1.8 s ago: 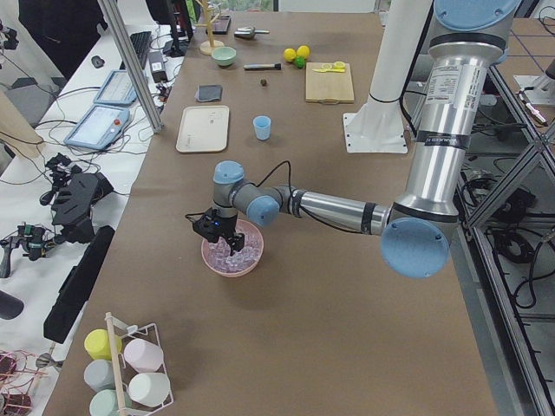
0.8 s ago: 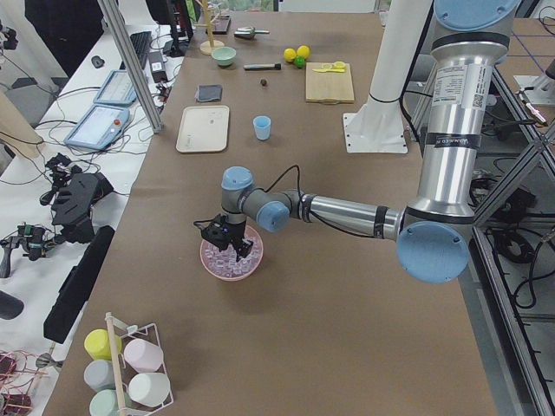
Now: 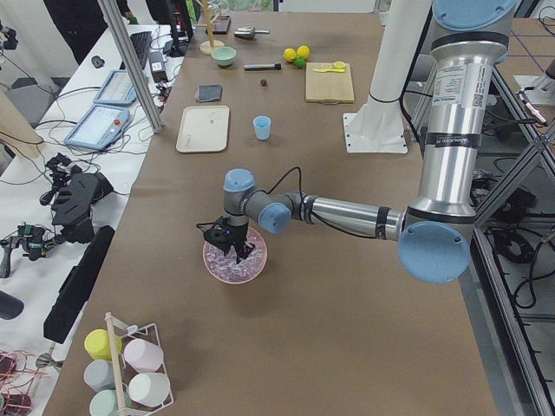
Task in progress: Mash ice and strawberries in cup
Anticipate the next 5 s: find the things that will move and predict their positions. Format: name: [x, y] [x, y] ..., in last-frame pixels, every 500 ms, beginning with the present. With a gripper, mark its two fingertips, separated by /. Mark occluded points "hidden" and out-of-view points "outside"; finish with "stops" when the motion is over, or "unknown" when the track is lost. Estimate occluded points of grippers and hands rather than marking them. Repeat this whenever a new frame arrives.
clear ice cube: [239, 260] [239, 247] [235, 221] [227, 169] [227, 135] [241, 126] [254, 119] [259, 119] hidden hidden hidden
robot's left gripper: [239, 263]/[227, 256] [238, 255]/[231, 251] [238, 235]/[232, 231] [217, 185]/[212, 180] [228, 127]/[226, 121] [244, 112]/[244, 106] [249, 120]/[249, 115] [254, 118]/[254, 112] [254, 121]/[254, 115] [258, 124]/[258, 107] [244, 113]/[247, 96]
robot's right gripper: [281, 4]/outside [281, 5]/outside [282, 5]/outside [278, 4]/outside [281, 3]/outside [282, 3]/outside [283, 1]/outside outside outside outside outside

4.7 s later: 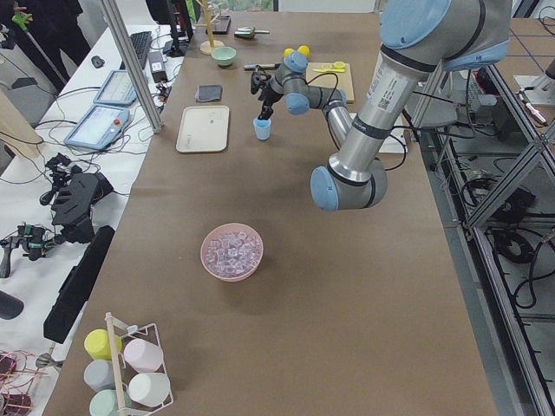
small strawberry: hidden hidden [264, 82] [264, 82] [264, 82] [264, 82] [264, 82] [264, 82] [262, 81] [258, 78] [255, 75]
robot's left gripper: [257, 116]/[258, 99] [232, 119]/[236, 102] [209, 139]/[216, 120] [201, 159]/[209, 139] [201, 163]/[209, 142] [201, 163]/[209, 142] [201, 163]/[210, 143] [202, 163]/[210, 143] [202, 164]/[210, 143] [201, 165]/[209, 145] [199, 174]/[203, 152]
robot's right gripper: outside [264, 3]/outside [257, 33]/[254, 26] [257, 59]/[254, 51] [262, 71]/[259, 62] [265, 81]/[261, 73] [265, 85]/[260, 77] [264, 86]/[260, 79] [262, 84]/[260, 82] [255, 76]/[254, 73] [254, 80]/[251, 78]

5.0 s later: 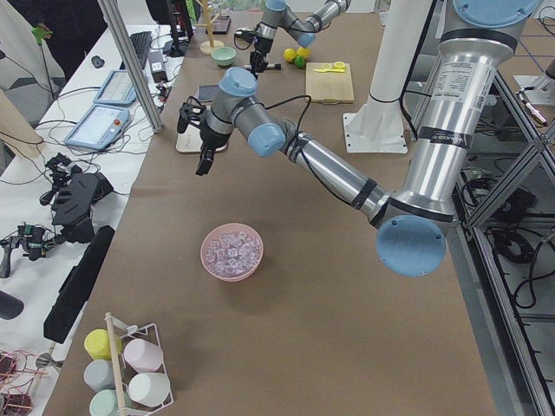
small strawberry: [255, 75] [256, 88] [257, 100] [258, 110] hidden hidden hidden hidden hidden hidden hidden
robot's left gripper: [199, 174]/[203, 152] [199, 186]/[200, 164] [200, 194]/[200, 171] [200, 193]/[200, 170] [201, 193]/[201, 170] [201, 193]/[201, 170] [200, 188]/[201, 165] [200, 182]/[201, 159] [203, 180]/[207, 157] [204, 194]/[211, 172] [204, 196]/[211, 174]
robot's right gripper: [254, 80]/[251, 78] [255, 100]/[251, 97] [251, 113]/[247, 109] [258, 120]/[254, 117] [261, 122]/[257, 119] [262, 122]/[256, 116] [258, 113]/[251, 103] [244, 82]/[242, 73] [239, 57]/[243, 50] [235, 57]/[240, 49] [240, 62]/[243, 54]

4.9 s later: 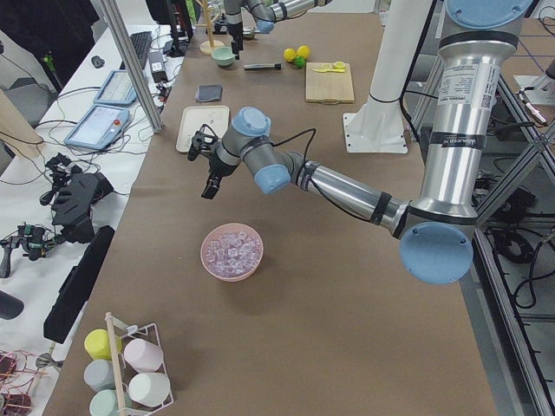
steel muddler with black tip: [262, 67] [262, 67] [262, 67] [262, 67] [262, 67] [262, 66] [260, 65] [251, 59] [241, 52] [240, 51] [245, 59]
robot's left gripper: [204, 197]/[211, 174] [203, 195]/[210, 172] [203, 194]/[210, 172] [202, 193]/[210, 171] [202, 192]/[210, 170] [203, 193]/[211, 171] [204, 193]/[211, 171] [204, 193]/[212, 171] [203, 211]/[208, 188] [203, 254]/[202, 228] [215, 284]/[210, 256]
robot's right gripper: [238, 61]/[241, 53] [244, 65]/[245, 57] [247, 71]/[247, 63] [249, 72]/[249, 64] [250, 72]/[250, 64] [251, 71]/[251, 67] [249, 70]/[249, 67] [237, 60]/[237, 58] [226, 52]/[225, 50] [229, 50]/[227, 48] [226, 53]/[223, 51]

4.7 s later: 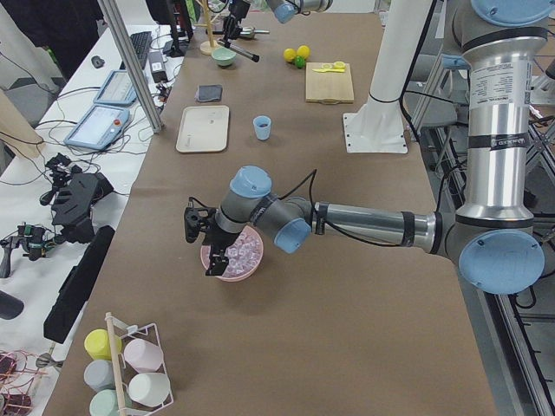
steel muddler with black tip: [239, 50] [249, 66] [259, 81] [262, 89] [258, 90] [255, 90] [257, 96] [260, 102] stops
robot's left gripper: [208, 273]/[205, 246] [219, 287]/[212, 259] [225, 293]/[217, 265] [230, 299]/[222, 270] [231, 301]/[223, 272] [232, 302]/[224, 274] [232, 305]/[224, 276] [232, 310]/[224, 282] stops
robot's right gripper: [226, 48]/[224, 46] [233, 61]/[229, 59] [250, 72]/[247, 71] [253, 80]/[250, 79] [248, 74]/[245, 72] [248, 78]/[245, 76] [252, 85]/[249, 83] [254, 92]/[251, 89] [254, 92]/[251, 90] [251, 89]/[248, 87] [250, 93]/[247, 90]

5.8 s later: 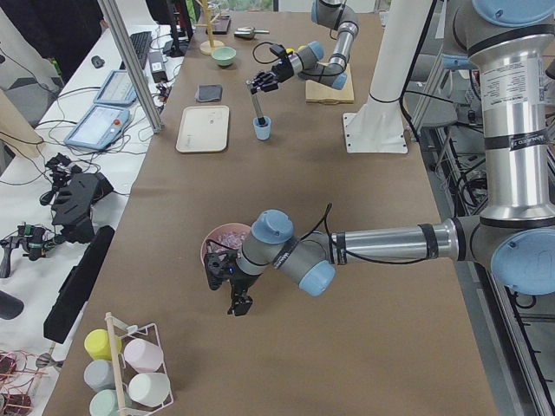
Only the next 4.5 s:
steel muddler with black tip: [257, 104] [250, 96] [252, 98] [255, 102] [253, 95] [244, 70] [231, 53] [228, 43] [242, 51] [256, 59]
robot's left gripper: [230, 312]/[222, 283] [230, 311]/[222, 282] [229, 311]/[222, 282] [229, 311]/[222, 282] [228, 310]/[221, 280] [229, 307]/[222, 277] [223, 281]/[219, 252] [210, 255]/[210, 226] [212, 240]/[215, 212] [213, 235]/[218, 207]
robot's right gripper: [248, 89]/[246, 86] [244, 84]/[241, 81] [251, 93]/[248, 90] [251, 96]/[249, 93] [246, 77]/[243, 75] [236, 56]/[233, 53] [215, 44]/[213, 41] [213, 36]/[213, 33] [232, 46]/[232, 43] [247, 58]/[247, 55]

